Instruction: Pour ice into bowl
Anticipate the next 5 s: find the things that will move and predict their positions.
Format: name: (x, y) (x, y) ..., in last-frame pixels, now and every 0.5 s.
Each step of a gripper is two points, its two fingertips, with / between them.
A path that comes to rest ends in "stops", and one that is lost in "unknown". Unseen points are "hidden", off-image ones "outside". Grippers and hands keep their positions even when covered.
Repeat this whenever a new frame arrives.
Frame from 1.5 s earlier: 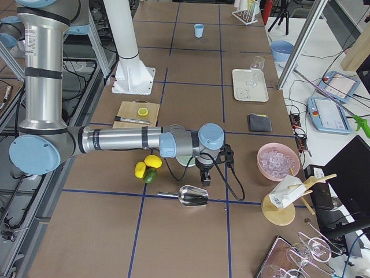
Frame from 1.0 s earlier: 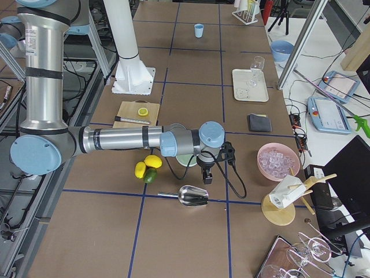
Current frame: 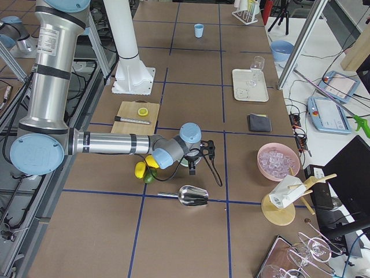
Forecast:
pale green bowl: (187, 158) (188, 156) (189, 152) (192, 114) (194, 80) (196, 75) (198, 71) (199, 69) (199, 69) (198, 69) hidden
robot's left gripper: outside outside outside outside outside outside outside/(202, 1) (209, 1)/(204, 3) (205, 11)/(201, 15) (199, 13)/(197, 16) (195, 15)/(194, 19)
robot's right gripper: (191, 155)/(192, 171) (188, 159)/(189, 174) (188, 159)/(188, 162) (194, 119)/(194, 120) (190, 83)/(190, 83) (191, 74)/(191, 75) (193, 73)/(192, 73) (200, 62)/(195, 71) (202, 63)/(196, 75) stops

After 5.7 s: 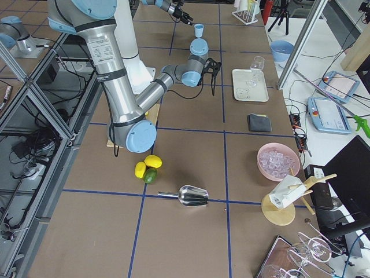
light blue cup: (199, 31) (199, 31) (199, 31) (199, 31) (200, 31) (200, 30) (202, 31) (204, 35) (203, 41) (202, 46) (202, 47)
robot's left gripper: (192, 20)/(192, 24) (192, 25)/(192, 30) (193, 27)/(192, 33) (195, 27)/(195, 33) (199, 29)/(199, 35) (201, 27)/(201, 33) (202, 28)/(203, 33) (209, 34)/(208, 40) (211, 42)/(209, 49) (207, 45)/(204, 53) (206, 46)/(202, 54)
robot's right gripper: (205, 71)/(199, 84) (205, 71)/(199, 84) (204, 71)/(198, 84) (203, 71)/(197, 84) (203, 72)/(197, 85) (203, 73)/(197, 86) (203, 72)/(197, 85) (203, 72)/(197, 85) (203, 76)/(197, 89) (202, 80)/(195, 93) (200, 81)/(194, 93)

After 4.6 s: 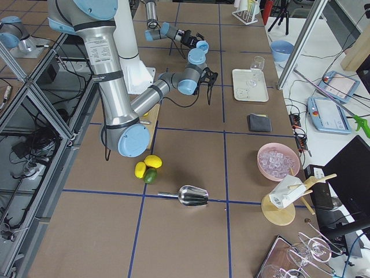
light blue cup: (202, 47) (202, 48) (201, 48) (199, 48) (197, 47) (197, 46) (197, 45) (197, 40) (197, 35) (199, 32) (201, 29)
robot's left gripper: (207, 45)/(203, 54) (206, 46)/(202, 54) (205, 46)/(203, 51) (203, 46)/(201, 50) (202, 46)/(200, 49) (202, 43)/(200, 47) (201, 41)/(199, 49) (201, 39)/(198, 47) (199, 32)/(199, 38) (200, 30)/(201, 35) (203, 27)/(204, 32)
robot's right gripper: (202, 81)/(195, 93) (200, 81)/(194, 93) (200, 81)/(194, 93) (198, 84)/(191, 96) (199, 86)/(192, 98) (199, 88)/(192, 99) (199, 87)/(193, 99) (202, 86)/(195, 97) stops

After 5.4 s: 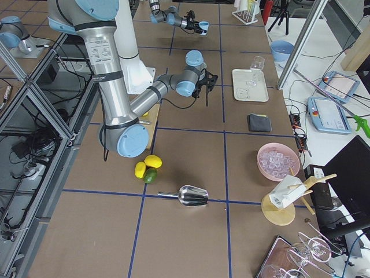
robot's left gripper: (204, 27)/(205, 31) (204, 29)/(206, 33) (205, 30)/(206, 34) (204, 28)/(206, 34) (203, 25)/(205, 31) (201, 26)/(203, 31) (200, 27)/(200, 34) (195, 26)/(194, 33) (193, 22)/(189, 29) (195, 16)/(190, 21) (201, 6)/(197, 11)
robot's right gripper: (204, 84)/(197, 96) (204, 84)/(198, 96) (204, 83)/(197, 95) (204, 82)/(197, 95) (204, 83)/(197, 95) (204, 83)/(197, 95) (204, 83)/(197, 95) (203, 83)/(197, 95) (202, 81)/(196, 93) (199, 71)/(192, 83) (200, 67)/(194, 77)

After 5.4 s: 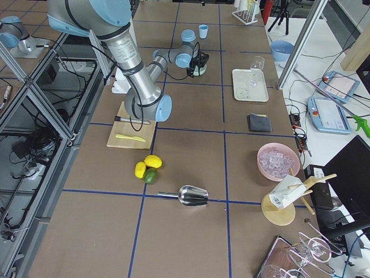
pale green bowl: (199, 69) (199, 69) (198, 75) (197, 91) (195, 106) (194, 120) (192, 132) (190, 142) hidden hidden hidden
robot's right gripper: (198, 67)/(192, 77) (194, 72)/(190, 79) (194, 73)/(193, 74) (195, 76)/(194, 76) (192, 109)/(192, 109) (189, 145)/(189, 146) (186, 153)/(186, 154) (186, 155)/(186, 156) (189, 148)/(188, 157) (199, 144)/(195, 162) (197, 164)/(198, 183)

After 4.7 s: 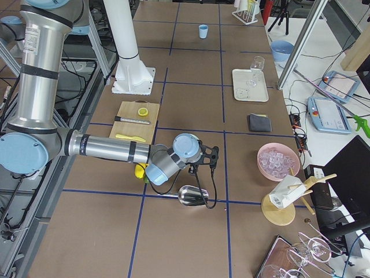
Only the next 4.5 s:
robot's right gripper: (199, 151)/(196, 170) (194, 166)/(197, 185) (188, 161)/(194, 180) (190, 159)/(195, 179) (190, 159)/(196, 179) (189, 160)/(195, 179) stops

